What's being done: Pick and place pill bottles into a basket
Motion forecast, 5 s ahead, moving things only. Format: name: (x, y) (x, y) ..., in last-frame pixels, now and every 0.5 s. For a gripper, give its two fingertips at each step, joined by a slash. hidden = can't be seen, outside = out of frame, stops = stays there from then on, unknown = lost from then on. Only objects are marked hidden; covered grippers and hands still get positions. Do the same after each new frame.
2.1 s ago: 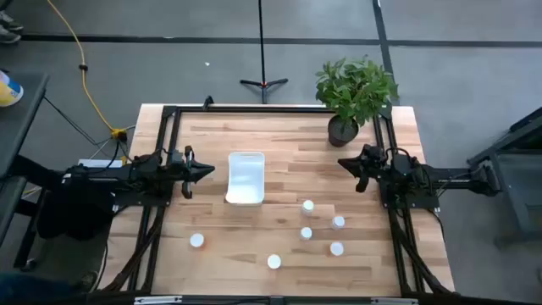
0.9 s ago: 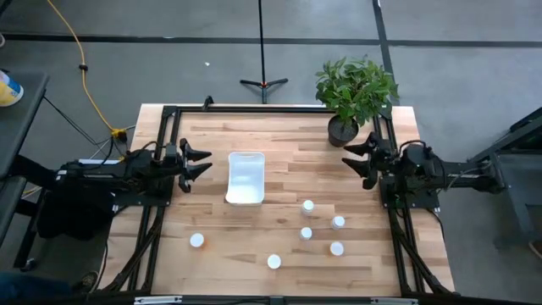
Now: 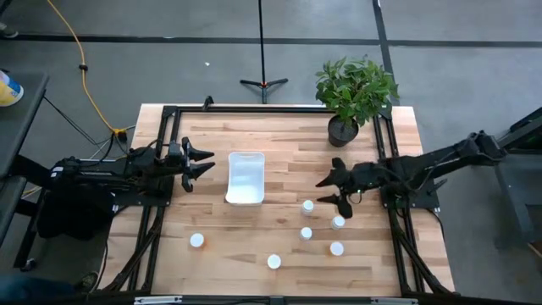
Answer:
white pill bottle: (307, 208) (307, 208) (307, 208) (307, 208) (303, 203) (298, 198) (293, 192) (273, 180) (255, 185) (254, 190) (255, 191)
robot's right gripper: (316, 201)/(315, 188) (306, 211)/(305, 199) (304, 215)/(303, 200) (304, 214)/(304, 199) (304, 213)/(304, 201) (302, 210)/(302, 202) (287, 196)/(287, 188) (268, 185)/(269, 176) (250, 192)/(251, 184) stops

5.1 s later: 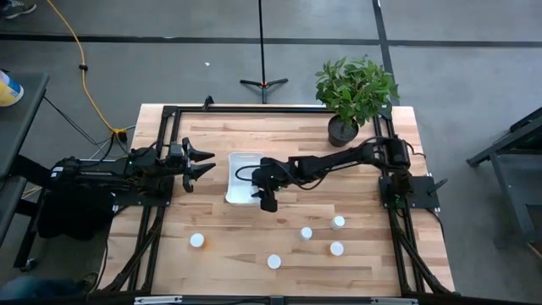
robot's right gripper: (251, 195)/(251, 187) (251, 198)/(251, 187) (250, 198)/(251, 186) (252, 195)/(252, 182) (284, 200)/(283, 188) (324, 208)/(323, 196) (339, 224)/(337, 212) (333, 218)/(334, 207) (337, 227)/(334, 211) stops

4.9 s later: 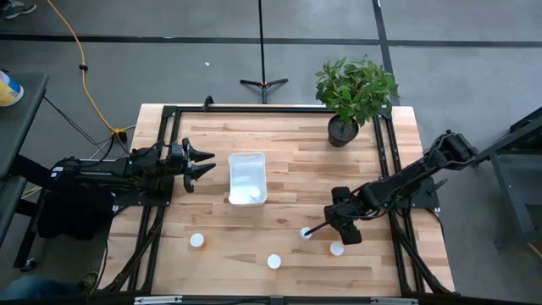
white pill bottle: hidden hidden hidden (289, 188) (268, 170) (258, 169) hidden hidden hidden hidden (260, 178)
robot's right gripper: (337, 230)/(333, 215) (337, 228)/(335, 219) (325, 220)/(324, 211) (289, 191)/(289, 182) (265, 173)/(267, 165) (253, 174)/(254, 166) (254, 180)/(254, 172) (256, 184)/(256, 176) (258, 184)/(258, 174) (253, 179)/(253, 169) (256, 173)/(255, 161)

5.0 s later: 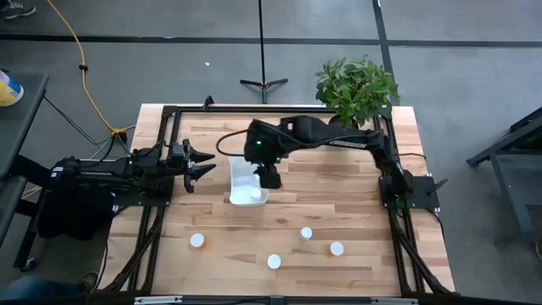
white pill bottle: (306, 234) (306, 234) (306, 234) (306, 234) (306, 234) (306, 234) (303, 230) (295, 218) (288, 207) (269, 182) (256, 163)
robot's right gripper: (256, 173)/(255, 161) (284, 186)/(283, 175) (307, 226)/(303, 212) (307, 240)/(301, 222) (305, 241)/(299, 225) (306, 242)/(300, 226) (306, 238)/(302, 229) (305, 236)/(302, 228) (289, 214)/(287, 205) (268, 184)/(267, 176) (254, 165)/(254, 157)

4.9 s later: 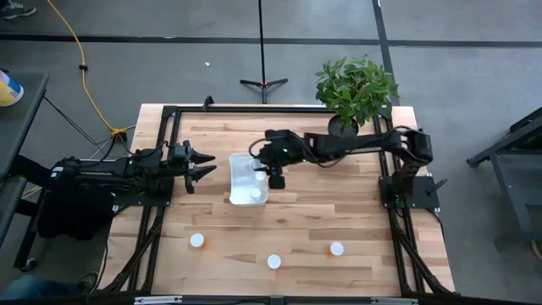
robot's right gripper: (255, 168)/(255, 160) (255, 162)/(254, 154) (257, 168)/(256, 160) (258, 168)/(257, 157) (254, 164)/(254, 155) (277, 171)/(276, 164) (302, 199)/(301, 191) (327, 233)/(326, 220) (334, 251)/(330, 233) (336, 258)/(331, 239) (336, 260)/(332, 242)

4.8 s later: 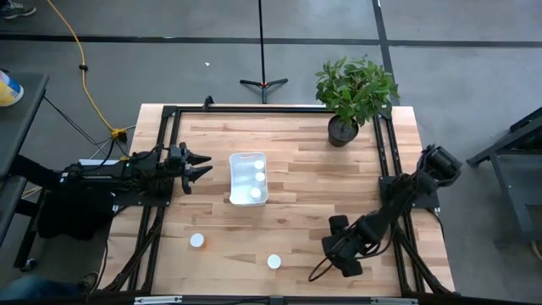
robot's right gripper: (337, 260)/(333, 242) (335, 259)/(331, 242) (335, 256)/(332, 245) (326, 240)/(323, 229) (295, 205)/(292, 194) (261, 178)/(260, 166) (246, 173)/(244, 162) (247, 181)/(245, 171) (248, 183)/(246, 173) (249, 184)/(247, 173) (236, 163)/(236, 153)

